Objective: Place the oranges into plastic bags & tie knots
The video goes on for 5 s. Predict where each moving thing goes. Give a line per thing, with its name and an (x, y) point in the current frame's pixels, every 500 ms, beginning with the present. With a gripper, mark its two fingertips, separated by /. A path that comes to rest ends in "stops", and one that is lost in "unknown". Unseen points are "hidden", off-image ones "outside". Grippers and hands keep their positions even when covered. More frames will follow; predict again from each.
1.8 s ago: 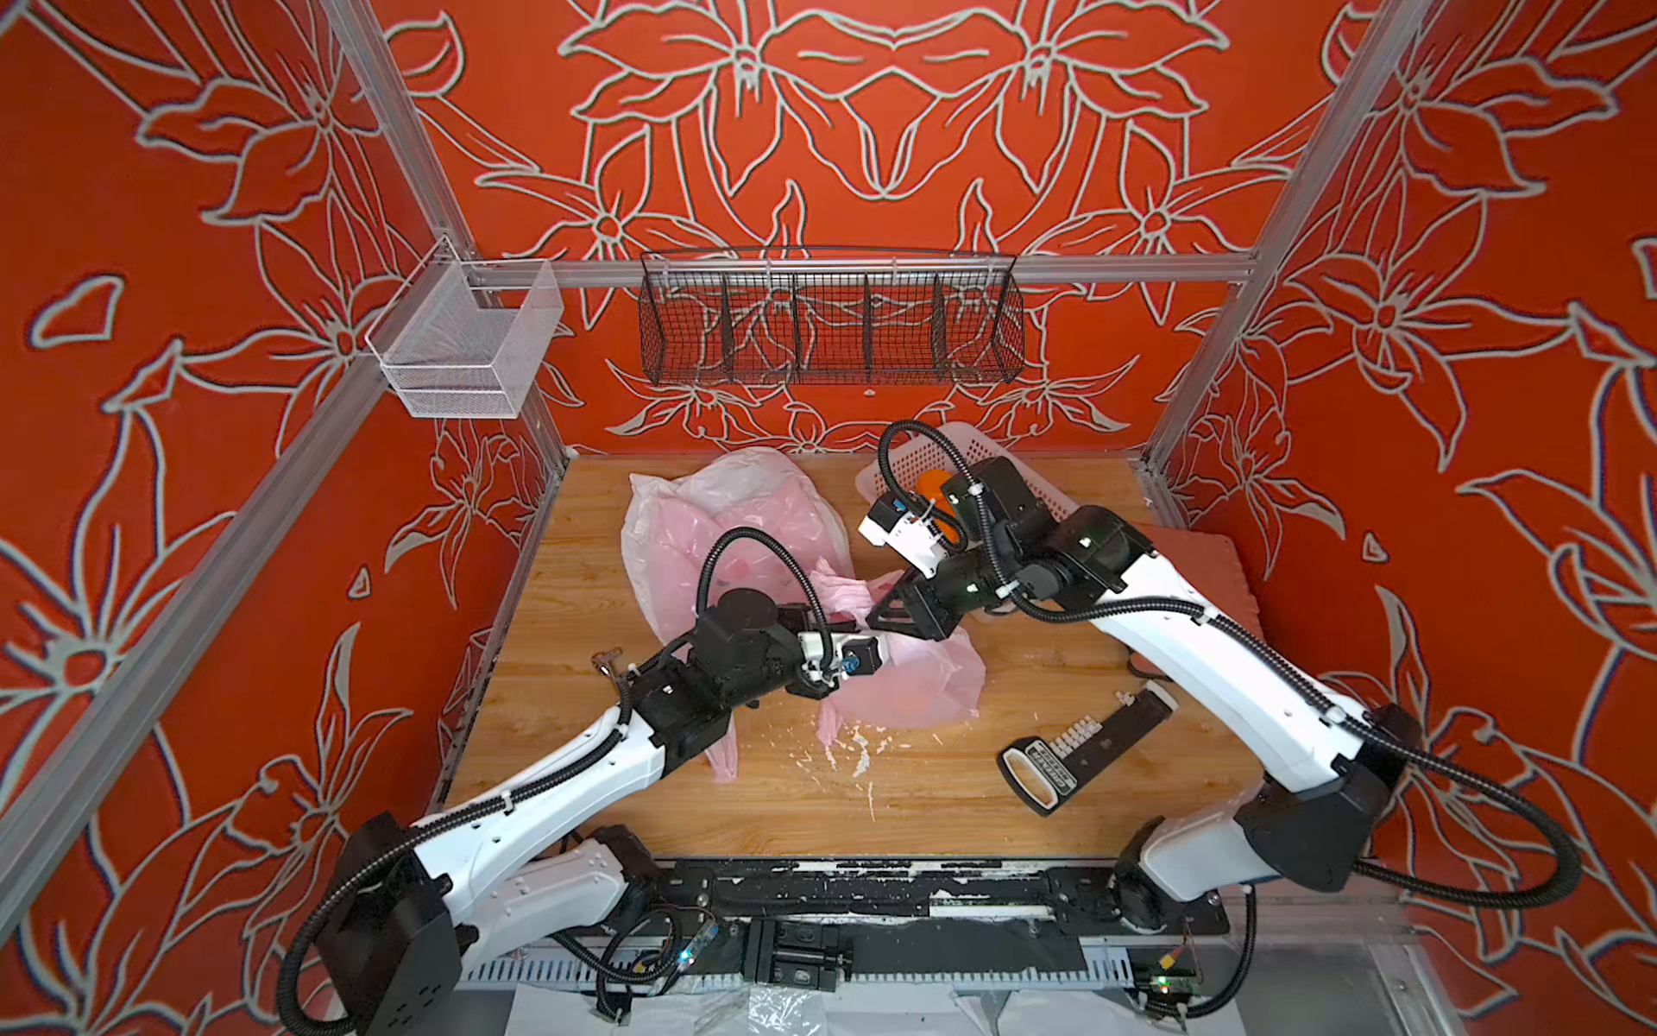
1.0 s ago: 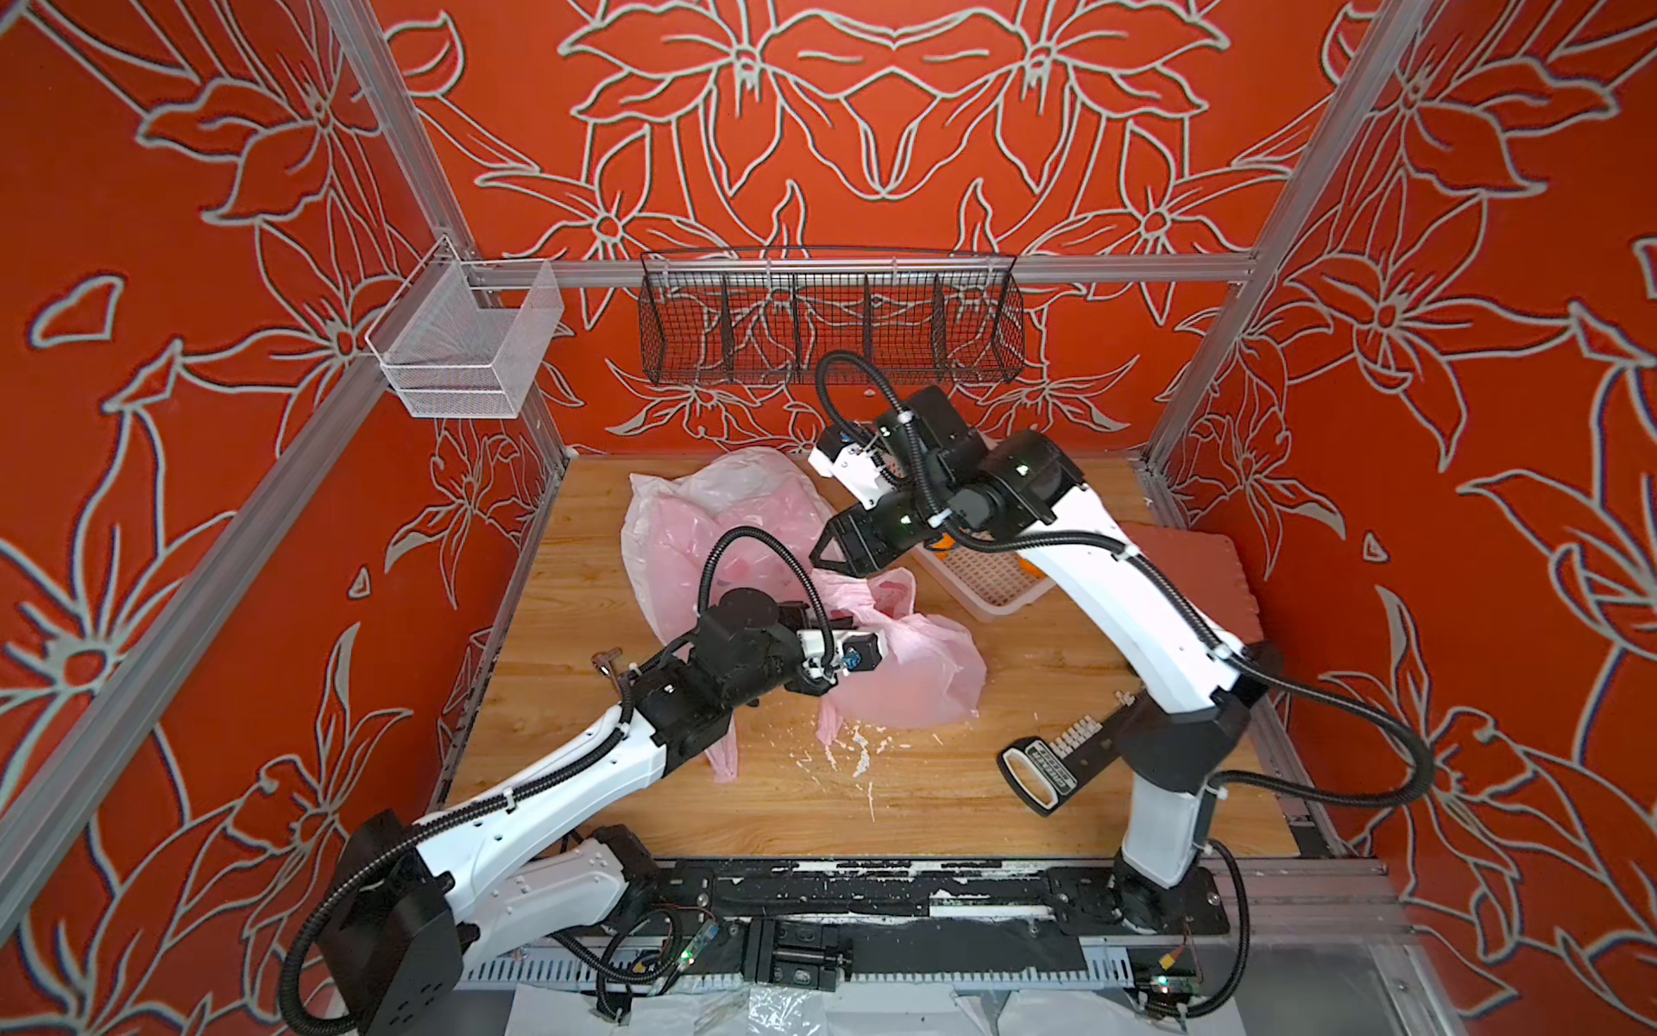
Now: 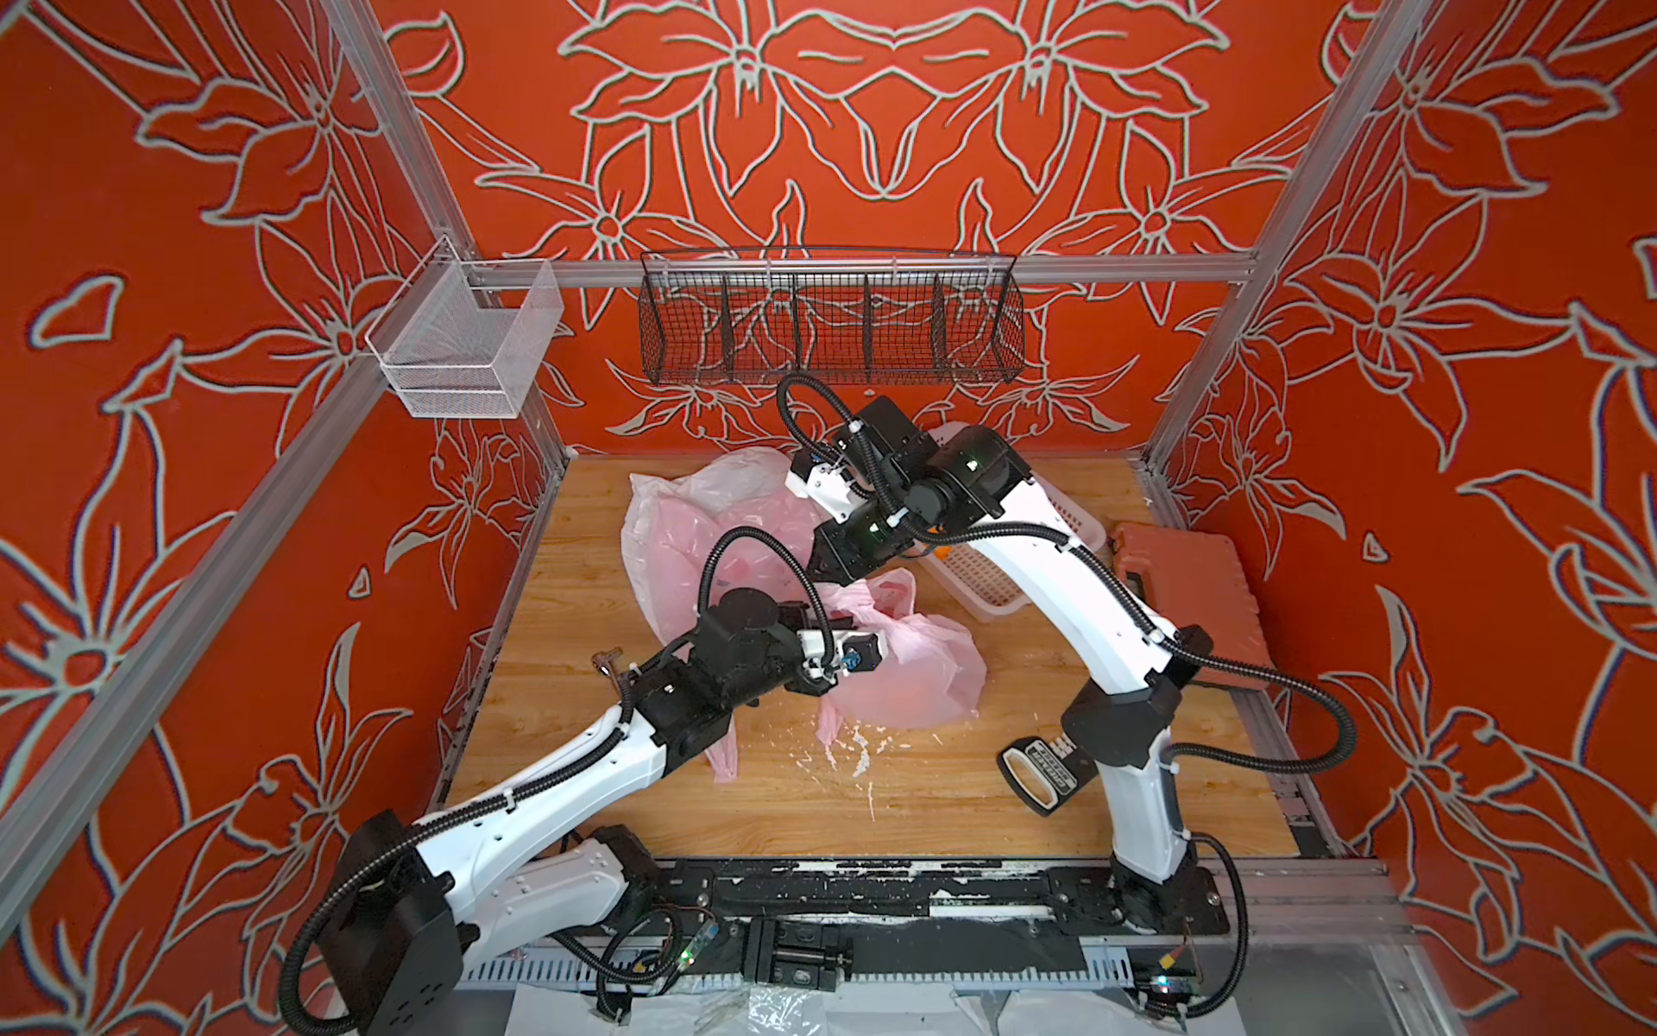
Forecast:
left gripper: (854, 647)/(854, 658) (852, 647)/(852, 658) (845, 647)/(846, 657) (838, 651)/(841, 661) (834, 652)/(836, 663) stops
right gripper: (810, 572)/(821, 583) (826, 562)/(836, 572) (826, 543)/(846, 562) (814, 535)/(847, 567) (830, 558)/(862, 585) (865, 620)/(901, 642) (856, 641)/(888, 659) (850, 633)/(875, 649) (841, 611)/(856, 633) (819, 595)/(835, 621) (817, 593)/(839, 619)

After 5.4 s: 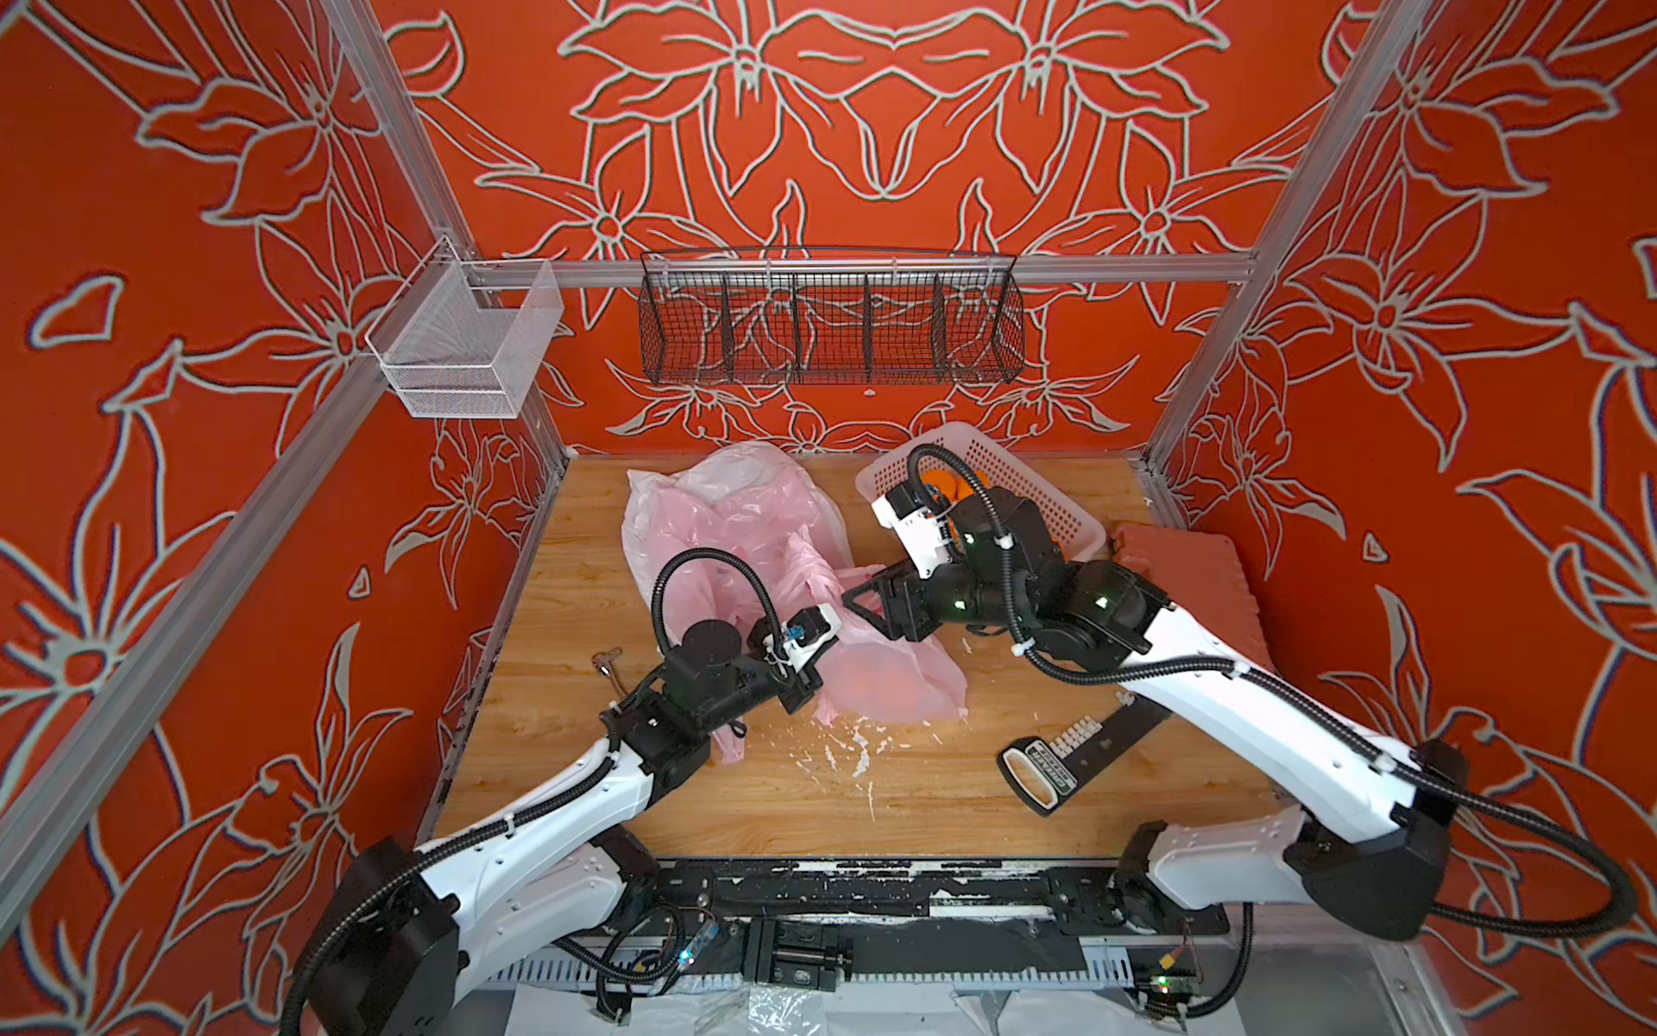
right gripper: (841, 601)/(870, 629) (788, 558)/(812, 582) (787, 539)/(808, 560) (791, 531)/(812, 553) (806, 526)/(827, 550) (823, 524)/(839, 547) (799, 538)/(827, 565) (827, 597)/(857, 620) (828, 620)/(856, 641) (819, 631)/(845, 651) (812, 642)/(838, 662)

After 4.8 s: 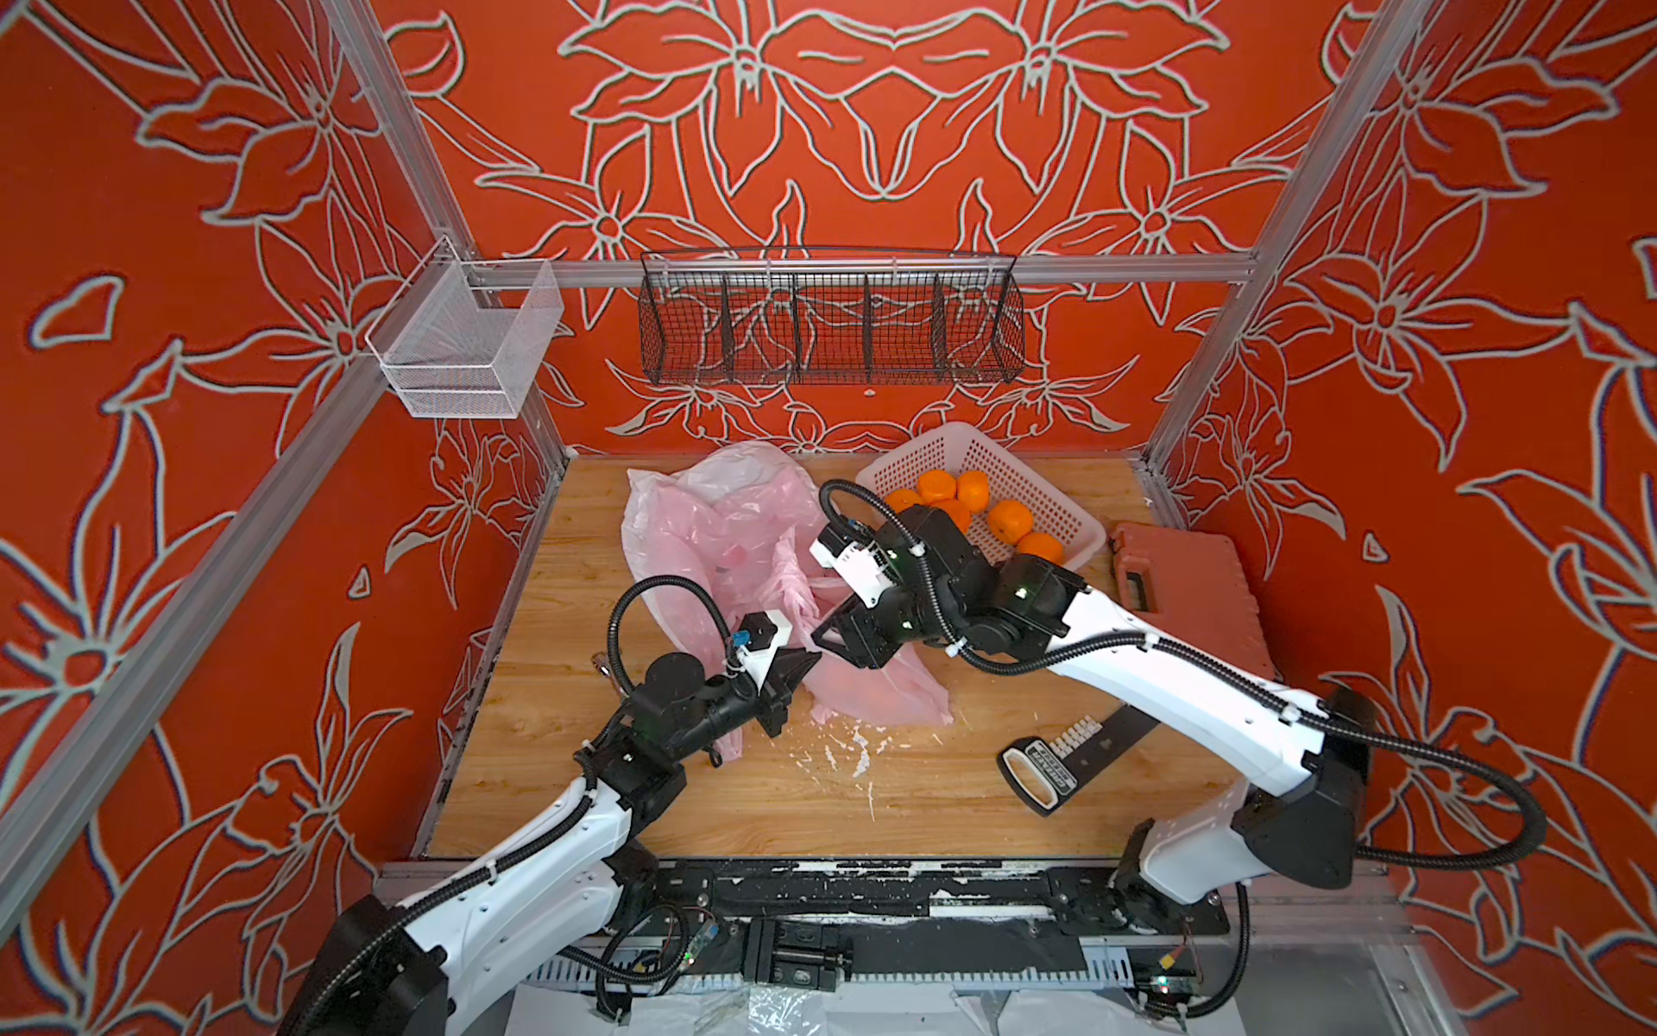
left gripper: (816, 653)/(821, 660) (812, 653)/(817, 660) (812, 651)/(817, 659) (816, 647)/(821, 655) (816, 650)/(821, 658) (814, 650)/(819, 658) (813, 650)/(818, 658) (813, 650)/(818, 658) (813, 650)/(818, 658) (811, 648)/(816, 656) (779, 645)/(787, 651)
right gripper: (813, 637)/(839, 658) (811, 648)/(837, 669) (808, 643)/(832, 667) (803, 611)/(823, 642) (796, 577)/(821, 617) (783, 539)/(806, 572) (771, 508)/(792, 534) (771, 518)/(790, 536) (778, 529)/(790, 540) (788, 516)/(796, 527) (844, 492)/(847, 505)

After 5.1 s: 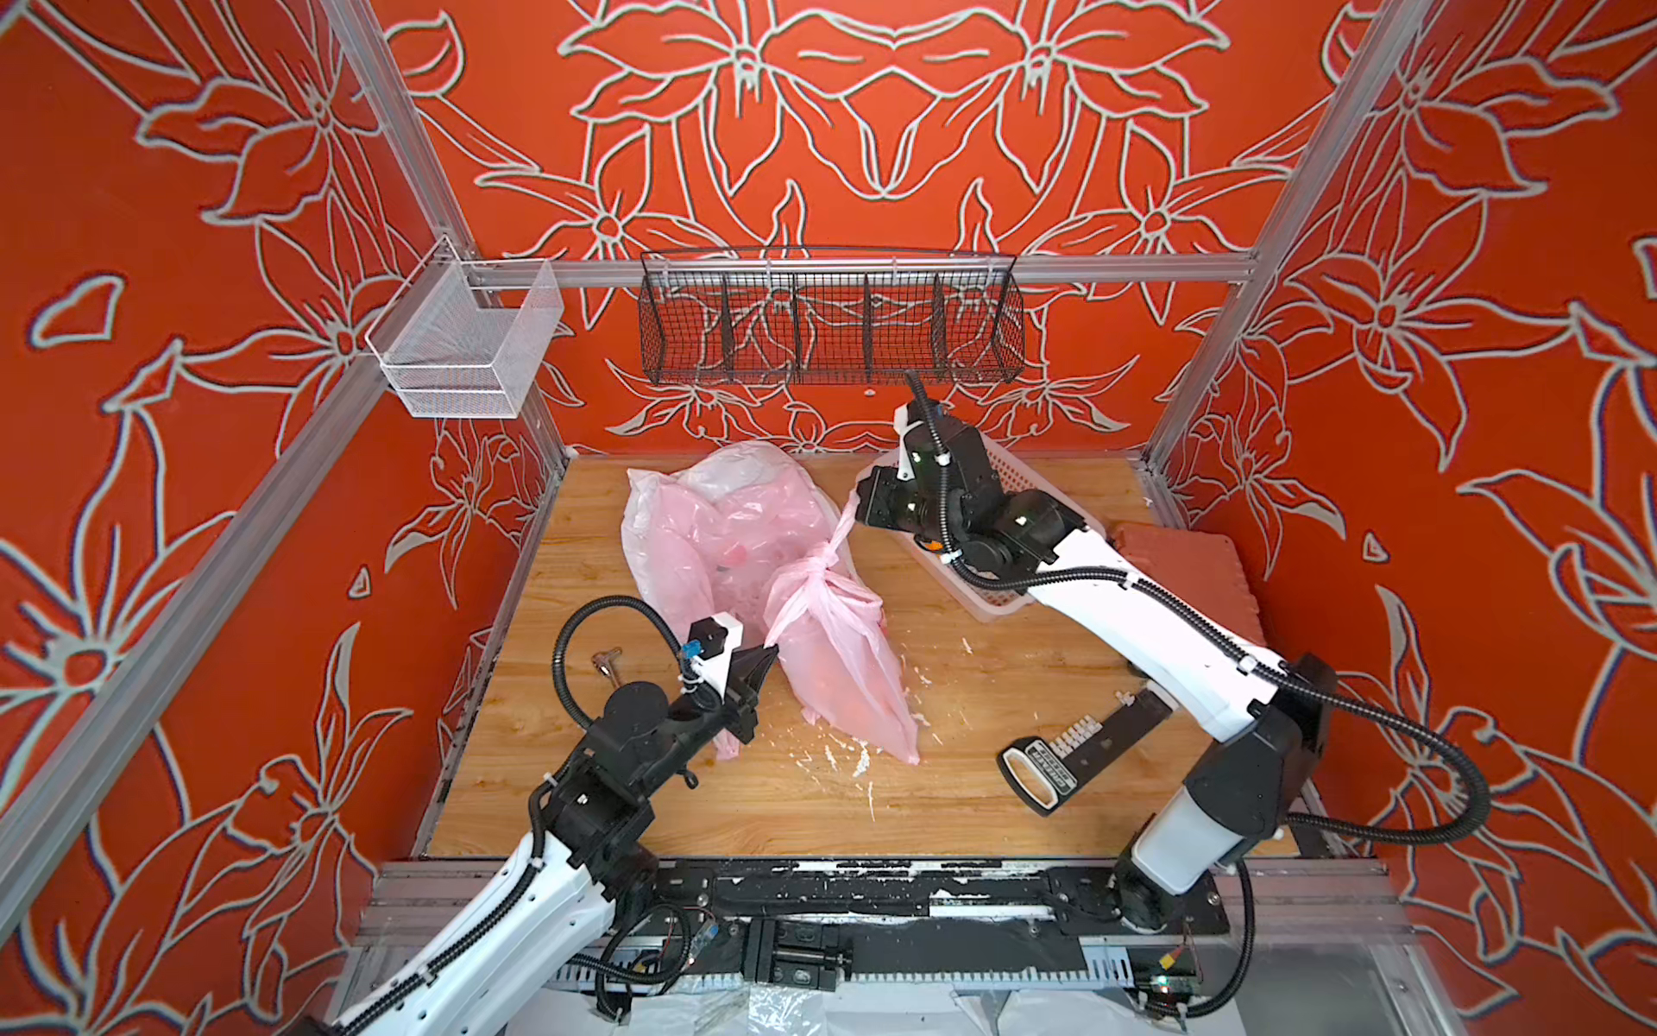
filled pink plastic bag: (839, 645) (836, 640) (872, 617) (893, 603) (893, 603) (893, 603) (893, 605) (881, 595) (767, 574) (610, 592) (502, 624)
left gripper: (771, 645)/(779, 650) (741, 647)/(748, 653) (749, 654)/(773, 649) (776, 626)/(810, 627) (820, 583)/(851, 601) (838, 587)/(865, 608) (841, 593)/(857, 609) (800, 575)/(804, 585) (648, 540)/(654, 547) (516, 530)/(527, 537) (461, 521)/(487, 539)
right gripper: (857, 487)/(860, 500) (922, 505)/(927, 515) (949, 481)/(954, 504) (974, 474)/(981, 505) (987, 487)/(999, 515) (988, 489)/(1001, 516) (985, 493)/(995, 513) (962, 478)/(968, 492) (831, 432)/(844, 457) (690, 444)/(715, 477) (668, 474)/(696, 508)

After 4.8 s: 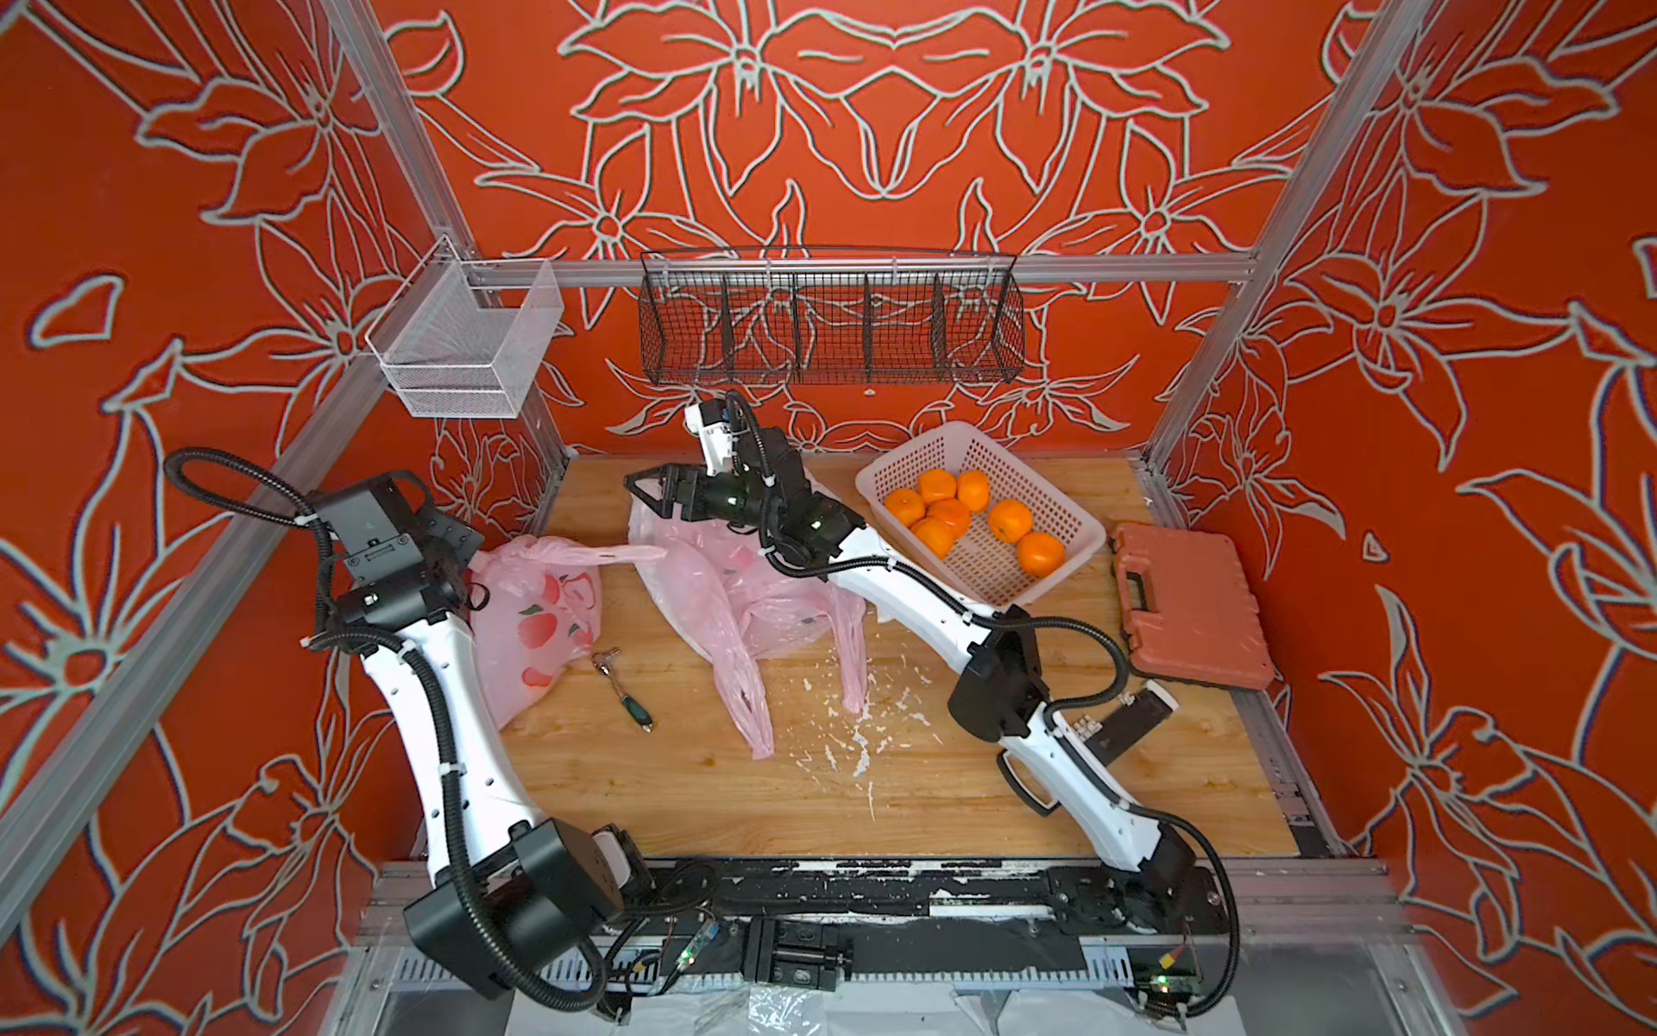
loose pink plastic bag: (746, 572) (746, 572) (746, 572) (746, 572) (749, 572) (765, 574) (792, 578) (803, 583) (818, 598) (834, 614) (839, 593)
translucent white plastic bag: (751, 510) (751, 510) (751, 510) (751, 510) (749, 512) (738, 522) (720, 539) stops
left gripper: (469, 531)/(482, 541) (493, 507)/(526, 534) (652, 543)/(671, 576) (781, 590)/(782, 625) (772, 593)/(773, 631) (796, 602)/(789, 642) (844, 624)/(826, 660) (847, 619)/(831, 653) (841, 602)/(831, 629) (836, 585)/(831, 606) (831, 557)/(827, 576)
right gripper: (627, 479)/(658, 513) (725, 491)/(751, 526) (805, 562)/(822, 594) (842, 647)/(856, 668) (847, 679)/(863, 686) (868, 650)/(880, 656) (883, 603)/(893, 614) (880, 601)/(891, 611) (894, 576)/(904, 597) (909, 552)/(916, 583) (982, 528)/(994, 559)

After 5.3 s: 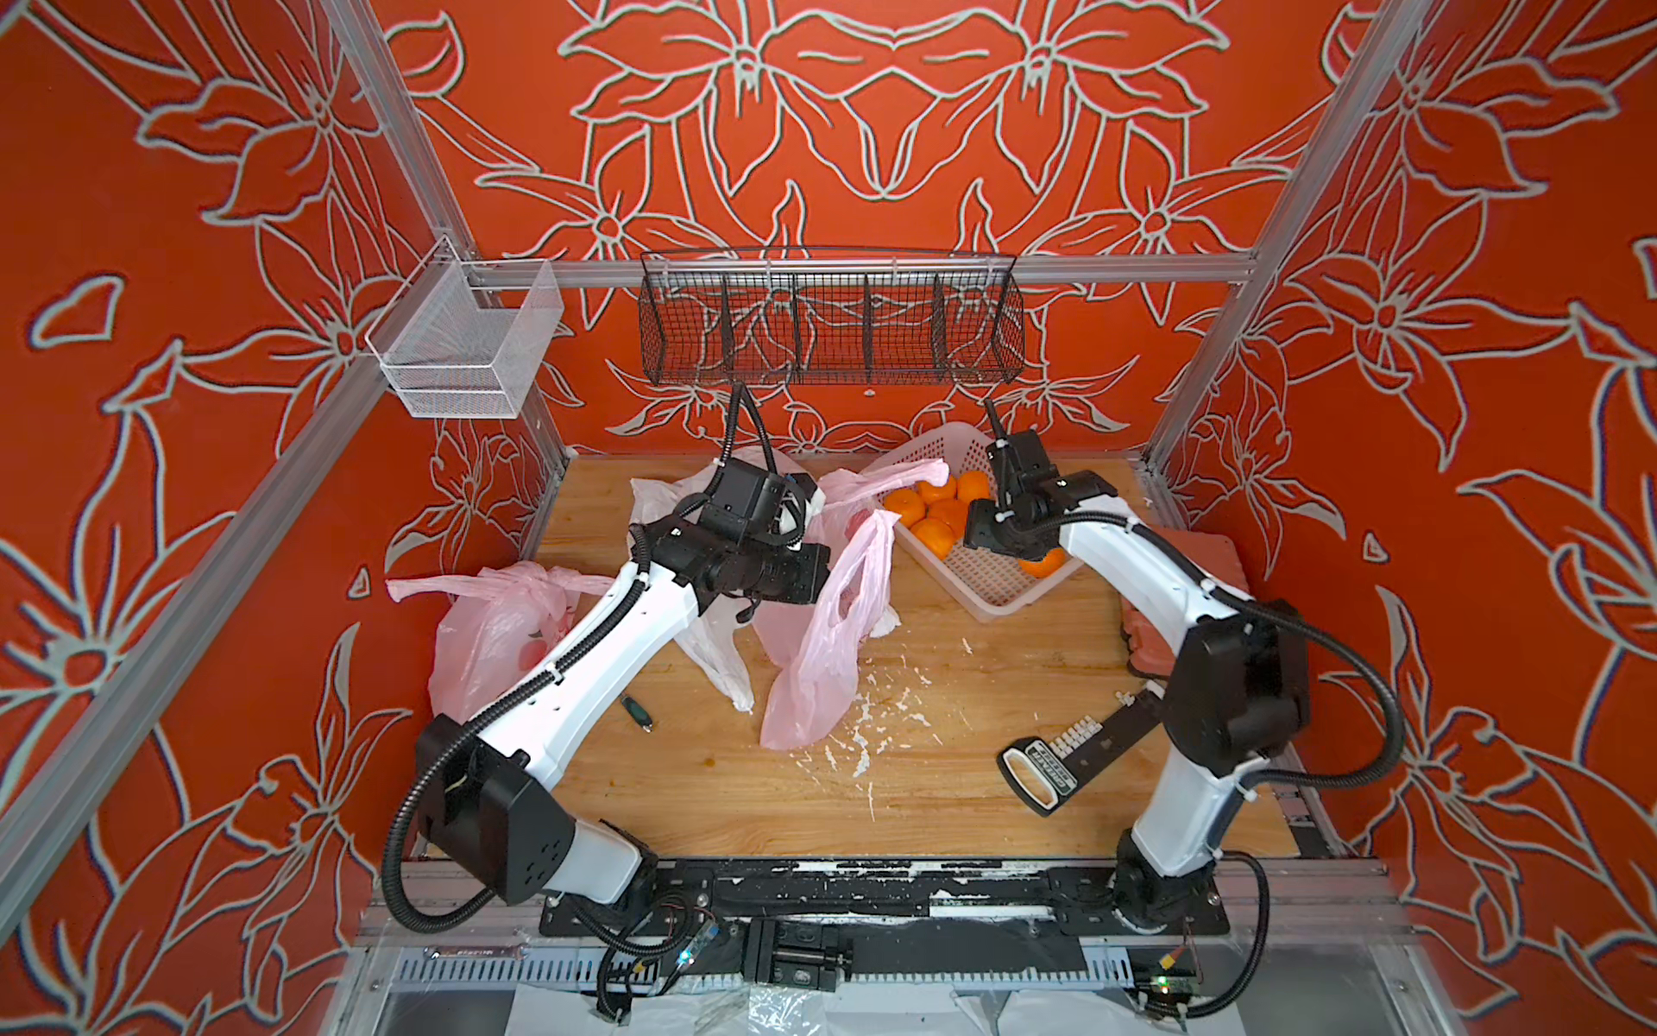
loose pink plastic bag: (828, 603) (849, 588) (859, 585) (849, 580) (838, 582) (829, 589) (819, 597) stops
orange: hidden (1010, 521) (1007, 523) (1022, 523) (978, 527) (896, 534) (847, 539) hidden hidden hidden hidden
left gripper: (831, 557)/(826, 578) (836, 557)/(831, 575) (839, 557)/(833, 575) (821, 555)/(817, 573) (806, 557)/(803, 575) (794, 562)/(792, 578) (786, 567)/(784, 580) stops
right gripper: (968, 528)/(986, 546) (989, 510)/(1028, 531) (982, 513)/(1023, 531) (1001, 513)/(1037, 531) (961, 517)/(988, 538) (880, 524)/(895, 550) (823, 533)/(831, 563) (867, 544)/(878, 584) (949, 541)/(969, 584) (939, 515)/(972, 542) (932, 505)/(971, 526)

